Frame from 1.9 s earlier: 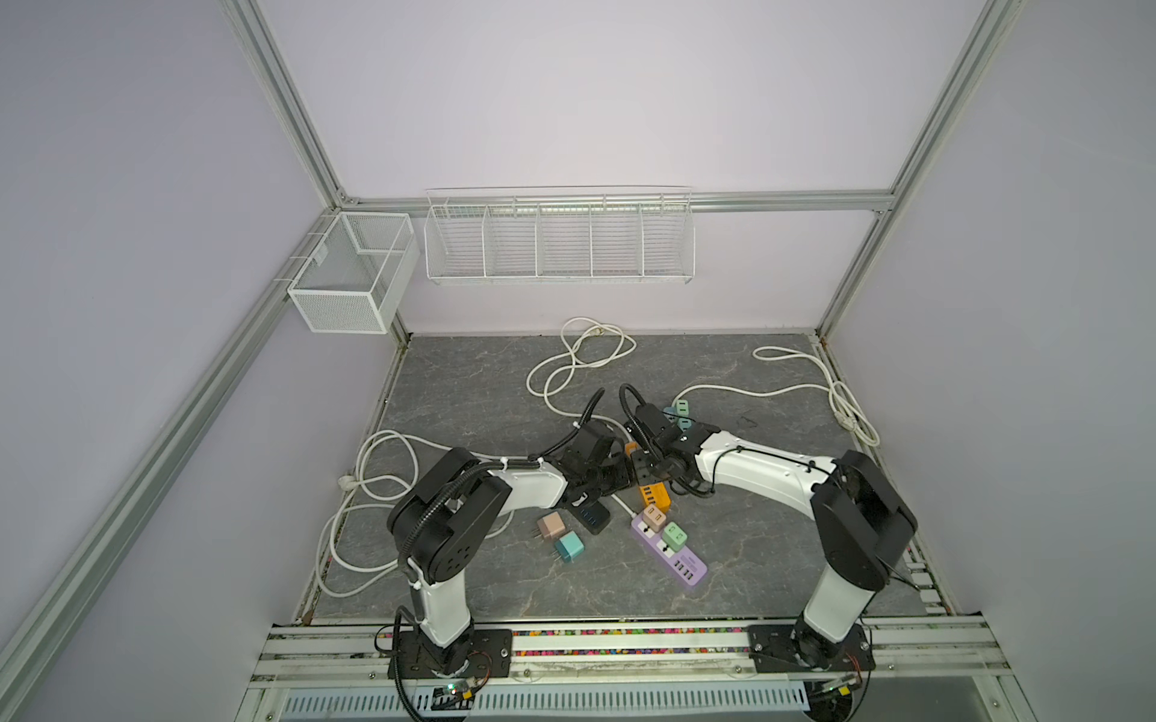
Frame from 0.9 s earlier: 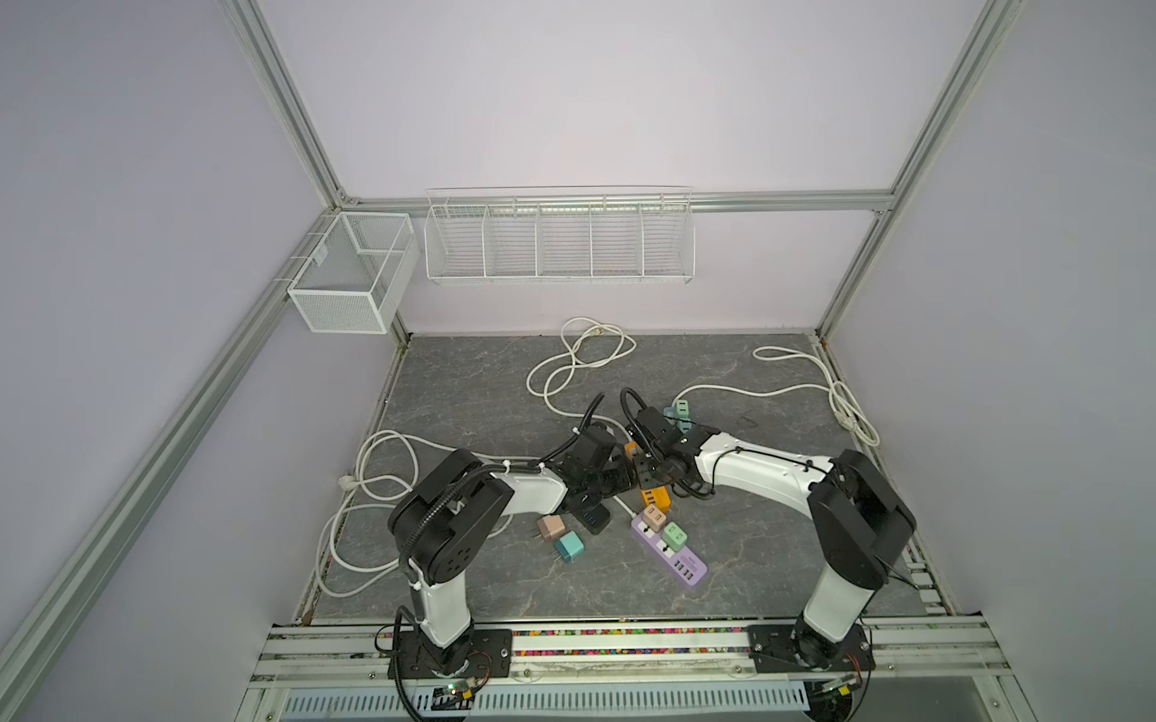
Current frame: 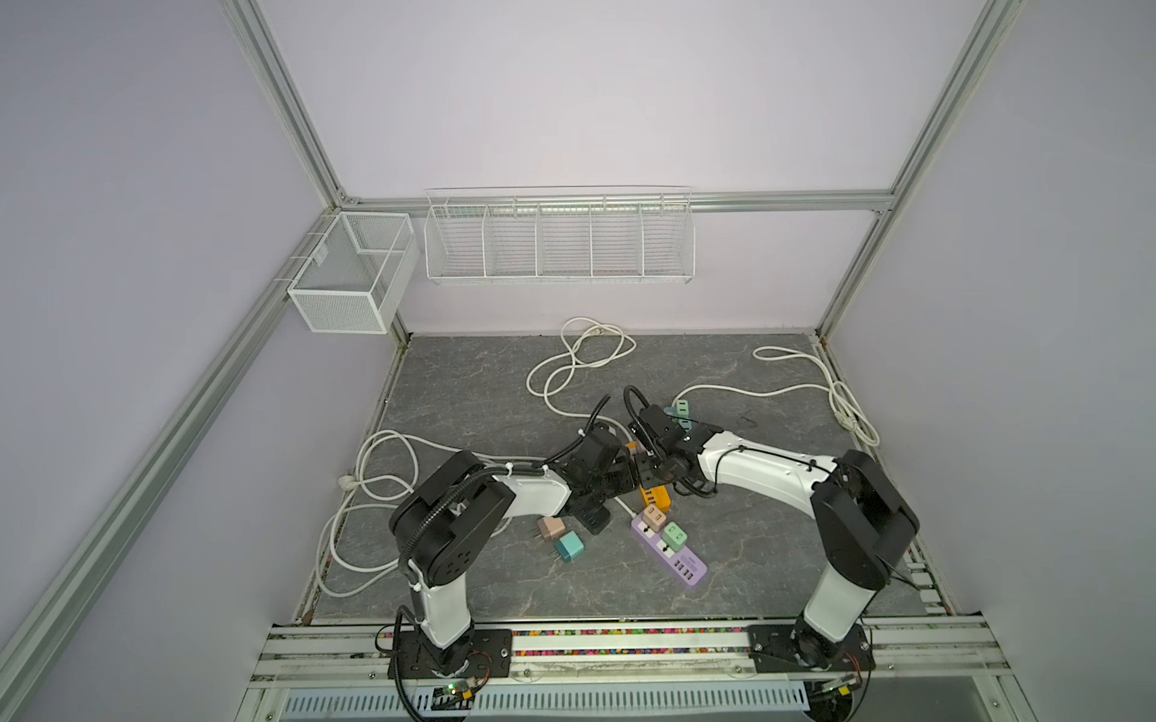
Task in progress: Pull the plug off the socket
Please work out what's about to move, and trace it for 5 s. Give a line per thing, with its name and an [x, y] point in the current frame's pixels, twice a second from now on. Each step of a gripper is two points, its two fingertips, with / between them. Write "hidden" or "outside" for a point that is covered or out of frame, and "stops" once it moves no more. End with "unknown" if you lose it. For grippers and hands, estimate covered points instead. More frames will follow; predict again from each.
dusty pink plug: [645, 464] [645, 464] [645, 460] [645, 444] hidden hidden hidden hidden hidden [578, 435] [578, 435]
left gripper: [641, 484]/[634, 464] [641, 484]/[634, 464] [641, 484]/[634, 464] [635, 480]/[629, 462] [609, 477]/[605, 459] [588, 482]/[587, 464] [579, 492]/[577, 474] [572, 499]/[570, 481] [576, 496]/[574, 478] [577, 495]/[576, 477] [583, 489]/[582, 471]
right gripper: [641, 469]/[654, 464] [641, 469]/[654, 464] [641, 468]/[654, 460] [654, 460]/[655, 444] [635, 456]/[638, 439] [609, 453]/[615, 435] [589, 452]/[597, 435] [572, 452]/[581, 435] [568, 453]/[581, 436] [570, 448]/[586, 430] [592, 433]/[600, 413]

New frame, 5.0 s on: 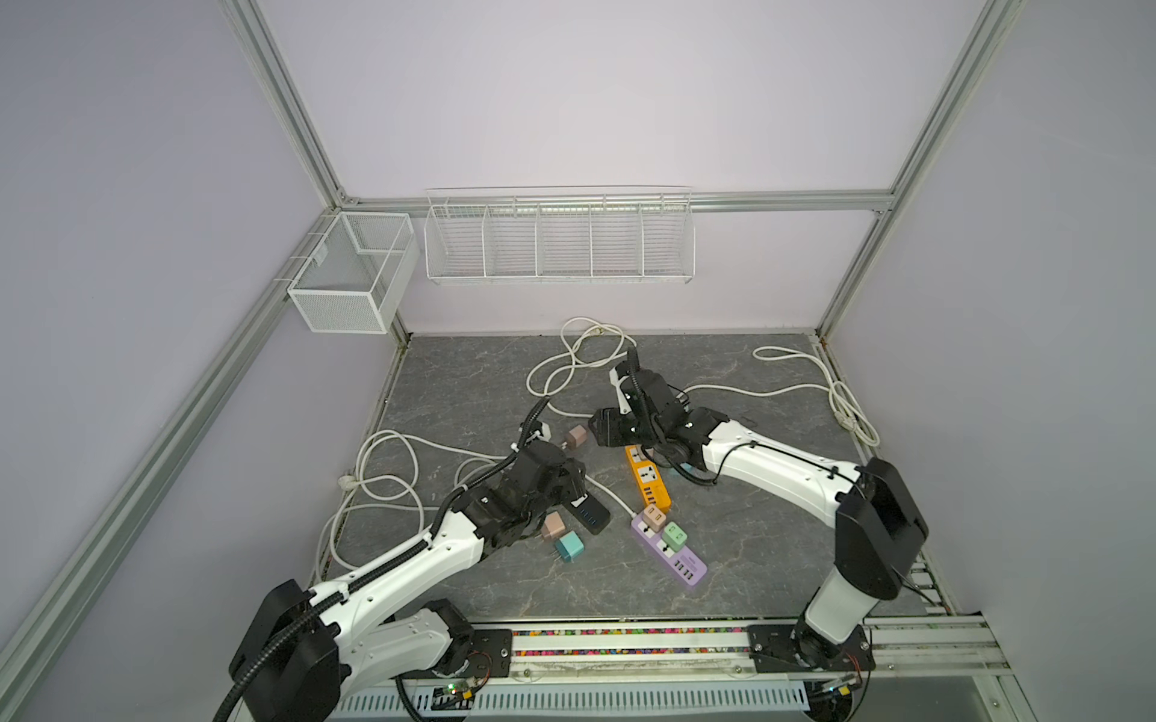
left gripper: [583, 489]/[582, 471] [605, 480]/[603, 460] [618, 477]/[614, 457] [620, 477]/[616, 457] [623, 475]/[619, 457] [633, 472]/[629, 454] [642, 473]/[637, 454] stops
right gripper: [592, 433]/[600, 413] [629, 439]/[632, 417] [629, 449]/[638, 431] [630, 453]/[642, 442] [631, 455]/[644, 447] [637, 460]/[650, 453] [642, 462]/[655, 455] stops

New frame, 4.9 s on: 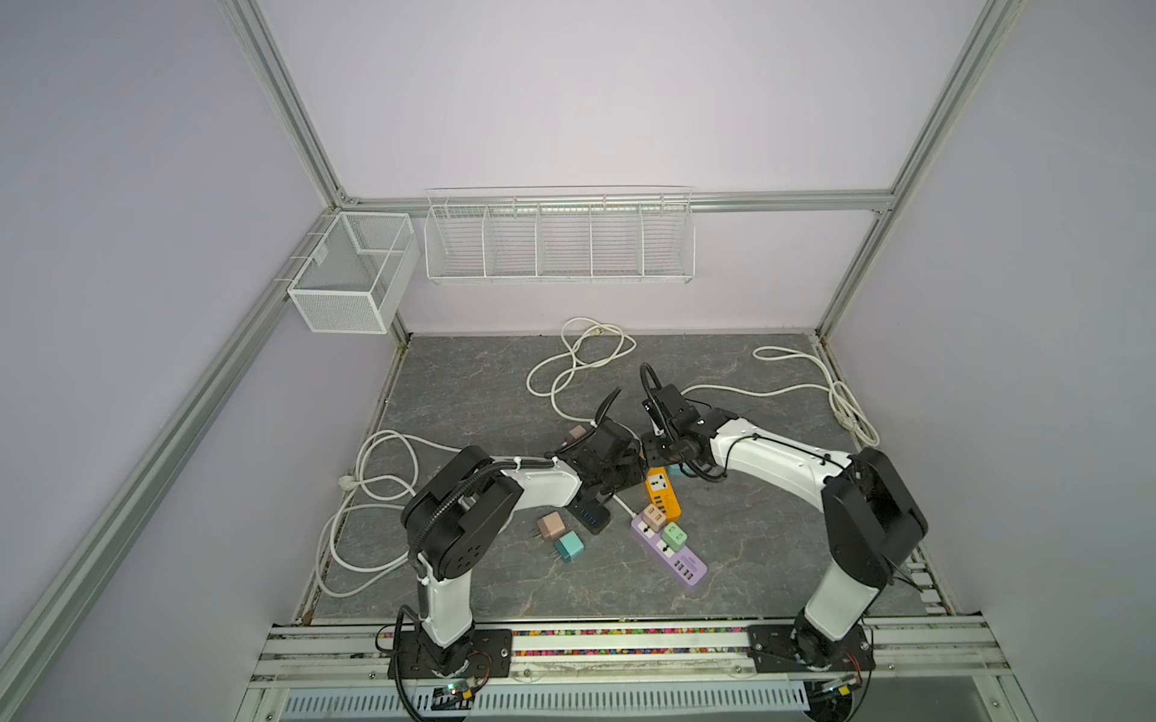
left gripper: [647, 475]/[641, 457] [641, 473]/[638, 455] [621, 464]/[620, 444] [591, 480]/[591, 460] [581, 489]/[581, 469] [580, 491]/[580, 471] [582, 488]/[582, 468] [586, 484]/[586, 464] [600, 477]/[600, 457] [617, 470]/[616, 450] [629, 469]/[627, 449]
right gripper: [647, 458]/[657, 449] [657, 457]/[665, 440] [647, 455]/[656, 439] [613, 464]/[621, 448] [596, 466]/[604, 451] [590, 468]/[602, 453] [588, 467]/[602, 447] [602, 458]/[609, 437] [645, 457]/[648, 434] [673, 465]/[679, 446] [670, 462]/[685, 453]

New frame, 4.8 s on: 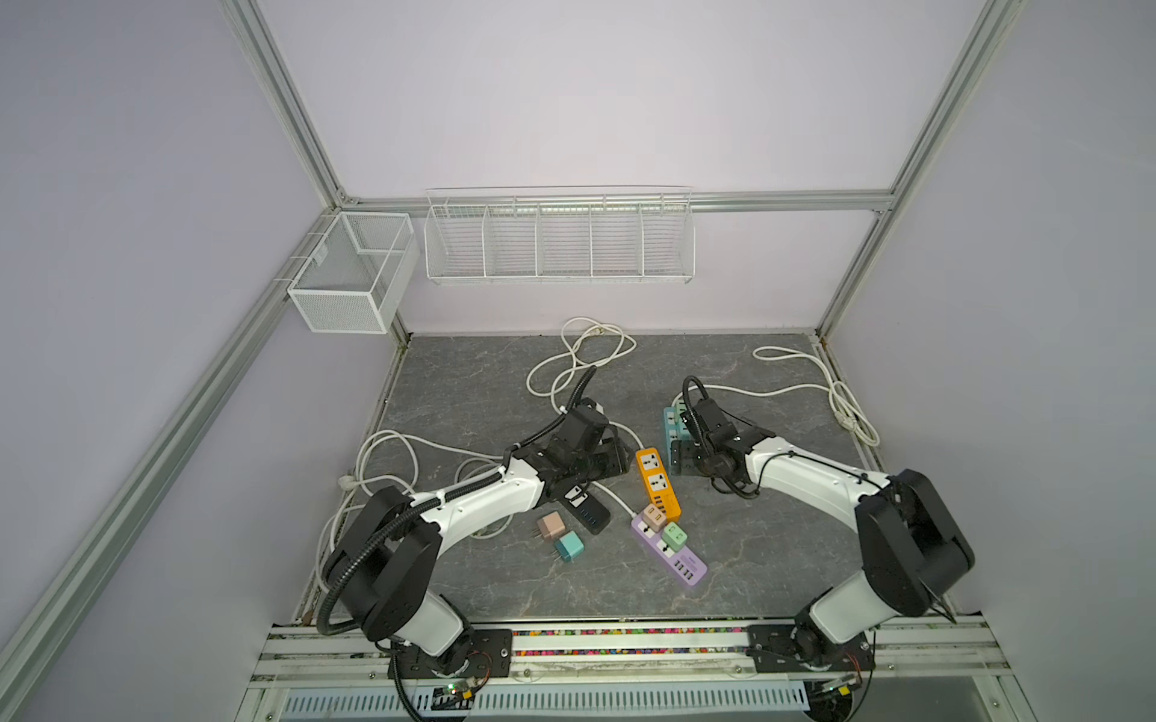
teal power strip: [676, 442] [676, 442] [677, 442] [698, 465] [704, 482] stops
teal plug: [685, 424] hidden hidden hidden hidden [712, 466] [712, 466] [712, 466] [712, 466] [712, 466] hidden
green plug: [681, 408] hidden hidden hidden hidden [712, 449] [712, 449] [712, 449] hidden hidden hidden
left gripper: [625, 469]/[623, 449] [634, 469]/[632, 449] [636, 467]/[634, 448] [642, 470]/[646, 450] [647, 471]/[654, 451] [651, 470]/[659, 450] [663, 466]/[672, 448] [679, 471]/[685, 453] [692, 475]/[695, 457] stops
right gripper: [674, 466]/[685, 453] [667, 458]/[685, 453] [668, 458]/[686, 453] [688, 483]/[707, 478] [692, 500]/[713, 495] [694, 500]/[706, 484] [710, 489]/[713, 464] [710, 482]/[715, 457] [704, 473]/[713, 455] [704, 475]/[717, 463] [702, 476]/[717, 468]

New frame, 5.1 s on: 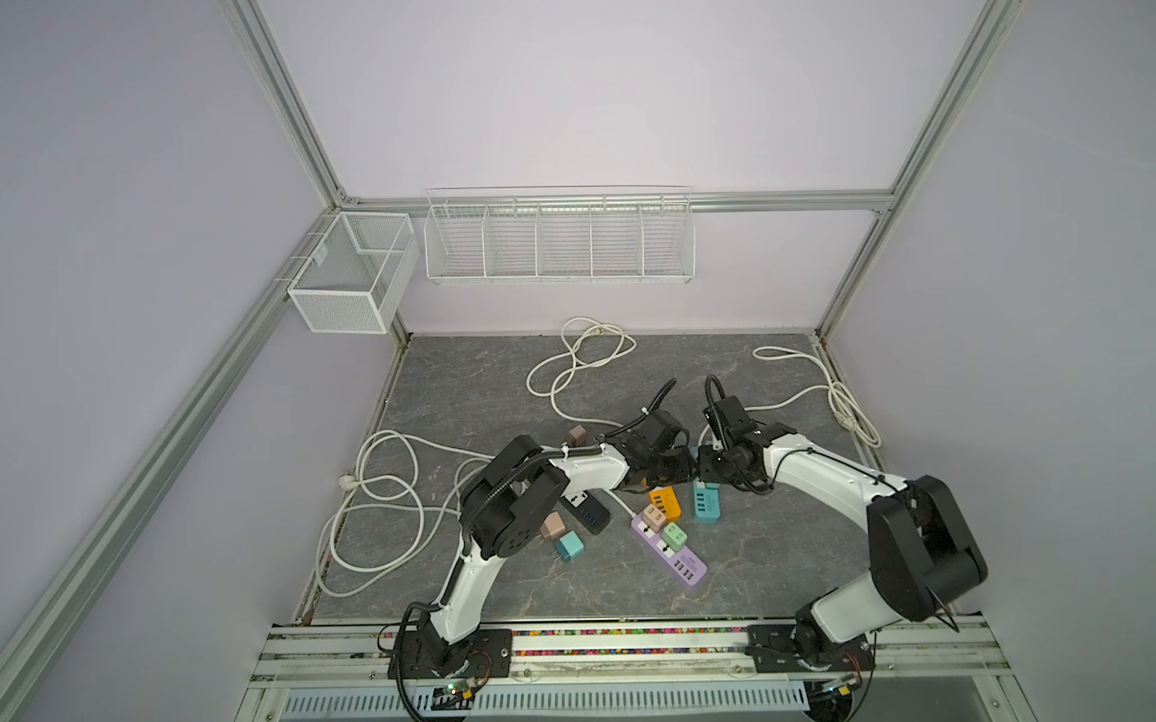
left gripper: [694, 480]/[695, 462] [694, 482]/[695, 464] [694, 484]/[695, 464] [694, 484]/[695, 464] [694, 484]/[696, 464] [695, 486]/[697, 466] [695, 486]/[697, 466] [696, 487]/[697, 467] [697, 485]/[699, 467] [691, 480]/[695, 462] [661, 463]/[668, 444]
right gripper: [701, 477]/[717, 469] [699, 477]/[715, 469] [699, 477]/[715, 469] [699, 477]/[715, 470] [699, 479]/[716, 471] [701, 481]/[717, 473] [701, 482]/[717, 475] [701, 481]/[717, 474] [709, 474]/[720, 459] [723, 458]/[730, 442] [699, 440]/[710, 433]

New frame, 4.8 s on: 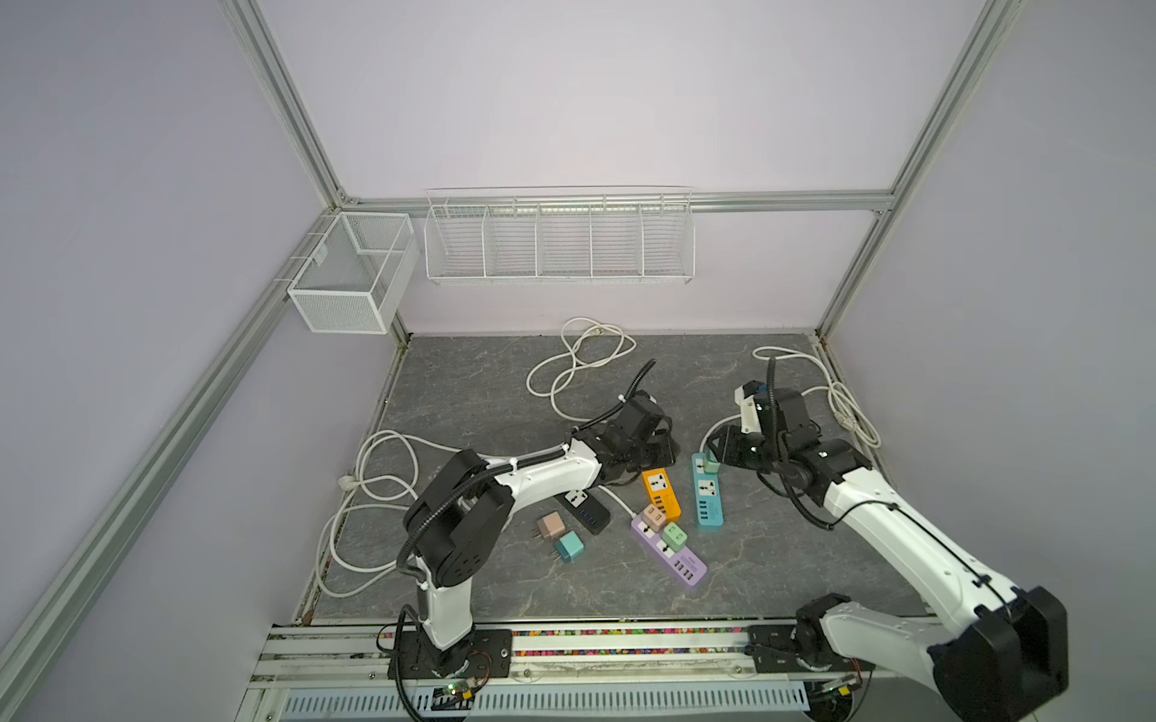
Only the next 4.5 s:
left gripper: [670, 464]/[677, 446] [651, 461]/[658, 442] [640, 459]/[645, 439] [639, 457]/[642, 438] [639, 457]/[643, 437] [641, 458]/[645, 438] [649, 458]/[655, 440] [665, 462]/[672, 444] [681, 467]/[689, 450] [685, 471]/[690, 454]
right gripper: [712, 453]/[721, 437] [685, 425]/[697, 429] [668, 413]/[683, 426] [661, 414]/[676, 427] [658, 415]/[677, 429] [666, 410]/[687, 425] [695, 419]/[712, 433] [704, 433]/[717, 450] [705, 447]/[716, 466] [699, 452]/[717, 465]

